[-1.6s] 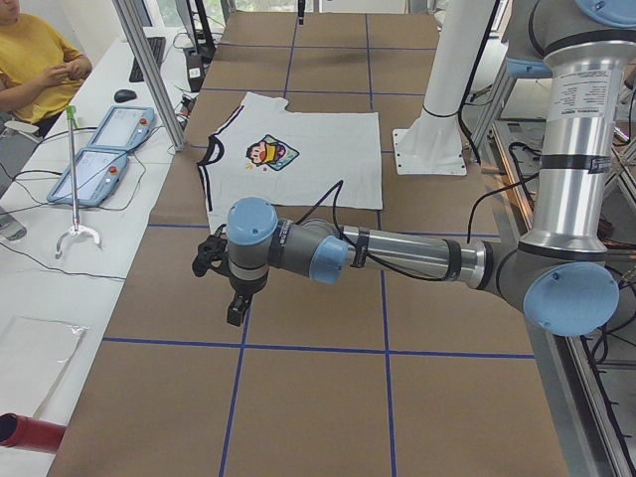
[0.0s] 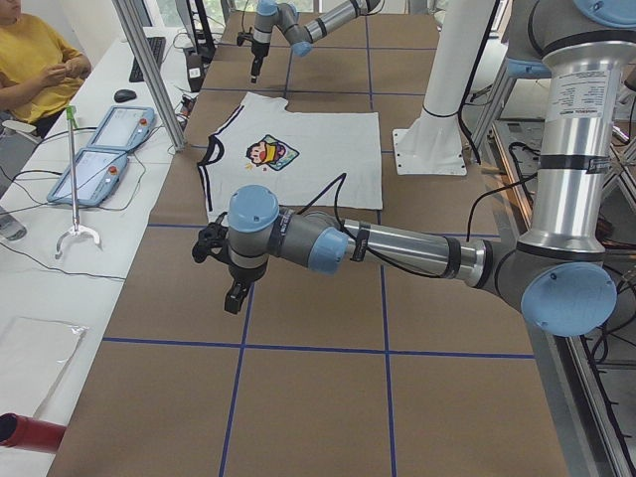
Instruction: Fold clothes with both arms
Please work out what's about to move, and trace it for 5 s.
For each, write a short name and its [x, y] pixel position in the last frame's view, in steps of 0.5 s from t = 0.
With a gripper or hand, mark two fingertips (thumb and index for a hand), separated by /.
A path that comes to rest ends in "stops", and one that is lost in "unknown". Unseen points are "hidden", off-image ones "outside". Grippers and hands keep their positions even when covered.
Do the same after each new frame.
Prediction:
robot's left gripper: [236, 308]/[253, 276] [236, 308]/[252, 276] [237, 307]/[252, 275] [236, 306]/[251, 274] [236, 306]/[251, 274] [236, 306]/[251, 274] [236, 306]/[251, 274] [236, 303]/[251, 271] [236, 299]/[251, 268] [237, 295]/[252, 264] [239, 278]/[251, 247]
robot's right gripper: [255, 83]/[258, 76] [249, 90]/[253, 84] [245, 94]/[249, 87] [247, 96]/[251, 91] [248, 96]/[250, 94] [247, 93]/[247, 93] [250, 96]/[250, 96] [244, 114]/[244, 114] [238, 121]/[238, 121] [237, 123]/[237, 123] [233, 119]/[242, 113]

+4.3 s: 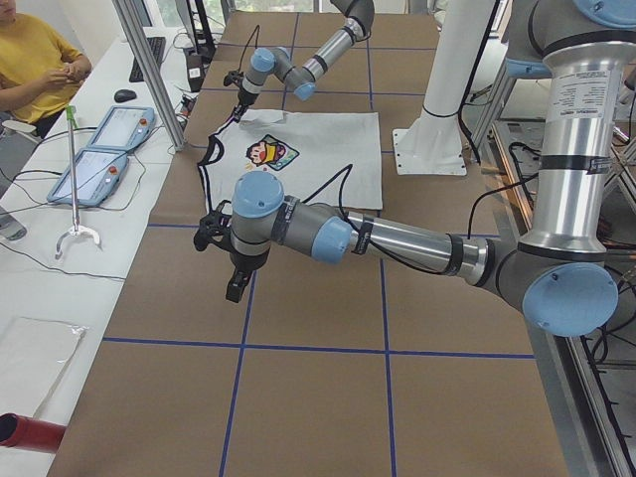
robot's left gripper: [236, 297]/[252, 265] [237, 291]/[252, 259] [240, 260]/[250, 230] [239, 233]/[246, 206] [225, 238]/[229, 214] [216, 239]/[218, 218] [216, 237]/[218, 219] [218, 236]/[219, 222] [219, 230]/[219, 228] [219, 205]/[219, 204] [233, 176]/[233, 175]
robot's right gripper: [237, 122]/[237, 122] [233, 124]/[238, 120] [240, 109]/[251, 102] [266, 88]/[273, 81] [282, 67]/[287, 61] stops

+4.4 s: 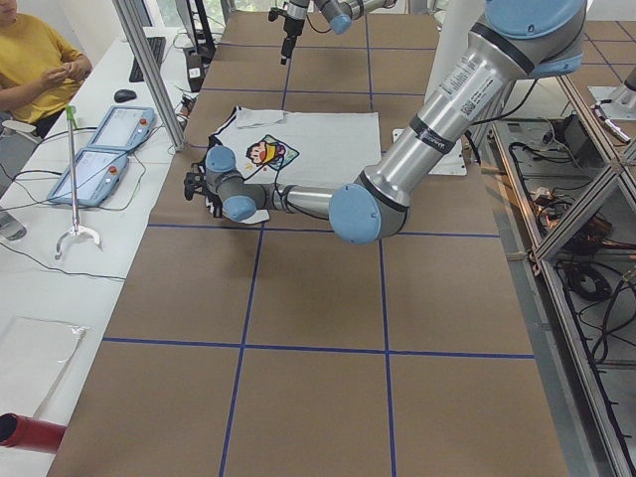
robot's left gripper: [219, 212]/[219, 212] [230, 179]/[230, 179] [231, 175]/[231, 175] [226, 174]/[226, 173] [242, 167]/[240, 149] [271, 164]/[269, 139] [280, 169]/[278, 144] [282, 167]/[281, 141] [286, 163]/[284, 137] [286, 166]/[284, 140] [288, 171]/[285, 145]
robot's right gripper: [284, 66]/[289, 60] [284, 66]/[289, 60] [283, 66]/[289, 60] [283, 66]/[288, 60] [289, 66]/[295, 61] [320, 91]/[329, 84] [349, 107]/[360, 101] [363, 112]/[375, 107] [370, 115]/[383, 109] [374, 117]/[386, 111] [375, 118]/[384, 113]

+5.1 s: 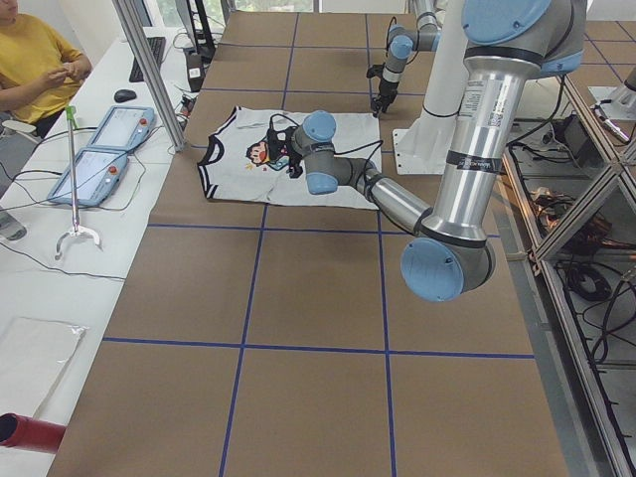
hand on the left: [62, 68]/[69, 73] [62, 68]/[69, 73] [62, 69]/[69, 74] [63, 69]/[70, 75] [63, 68]/[70, 75] [63, 68]/[70, 75] [63, 69]/[70, 76] [63, 70]/[70, 76] [68, 65]/[76, 72] [74, 59]/[83, 66] [75, 57]/[85, 64]
robot's left gripper: [288, 171]/[286, 146] [288, 173]/[286, 147] [289, 175]/[286, 149] [298, 174]/[293, 148] [333, 187]/[325, 163] [363, 205]/[353, 184] [376, 210]/[365, 191] [381, 210]/[371, 195] [382, 210]/[374, 199] [383, 211]/[375, 200] [381, 207]/[379, 204]

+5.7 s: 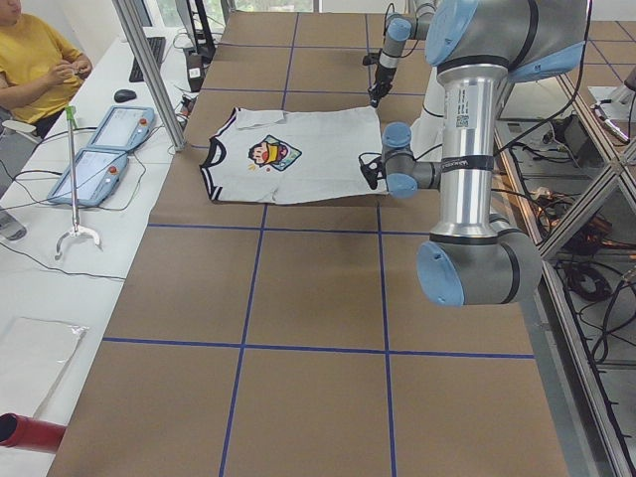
white printed t-shirt: [296, 156] [303, 155] [304, 155] [294, 155] [284, 154] [275, 154] [271, 154] stops
robot's left gripper: [389, 190]/[388, 189] [394, 182]/[394, 182] [394, 182]/[394, 181] [370, 171]/[369, 171] [316, 166]/[316, 166] [272, 178]/[272, 177] [247, 185]/[247, 184] [236, 188]/[236, 187] [232, 187]/[232, 186] [227, 190]/[226, 186] [219, 192]/[218, 185]
robot's right gripper: [374, 109]/[374, 109] [385, 104]/[385, 104] [391, 102]/[391, 102] [373, 96]/[373, 96] [337, 99]/[337, 99] [294, 91]/[294, 91] [271, 91]/[271, 91] [259, 95]/[260, 95] [255, 96]/[255, 96] [251, 96]/[251, 96] [245, 95]/[247, 94]

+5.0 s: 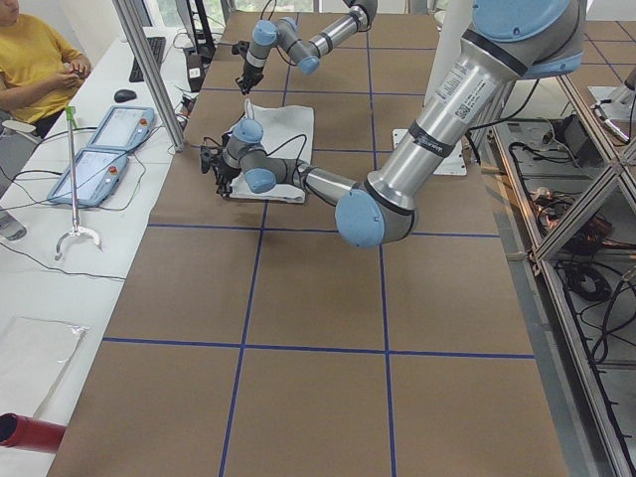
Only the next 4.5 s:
white printed t-shirt: [267, 153] [267, 153] [267, 153] [267, 153] [267, 153] [267, 153] [279, 149] [298, 142] [316, 136] [331, 131]
robot's left gripper: [219, 192]/[219, 186] [218, 194]/[217, 181] [218, 196]/[217, 182] [218, 196]/[218, 183] [218, 196]/[218, 183] [218, 197]/[218, 183] [218, 196]/[218, 183] [223, 189]/[223, 176] [249, 185]/[248, 170] [287, 183]/[283, 168]
robot's right gripper: [246, 95]/[247, 94] [254, 93]/[263, 91] [288, 101]/[298, 99] [301, 110]/[312, 106] [306, 114]/[316, 110] [308, 115]/[316, 111] [312, 112]/[312, 112] [333, 101]/[333, 101] [382, 103]/[383, 102] [396, 103]/[401, 99]

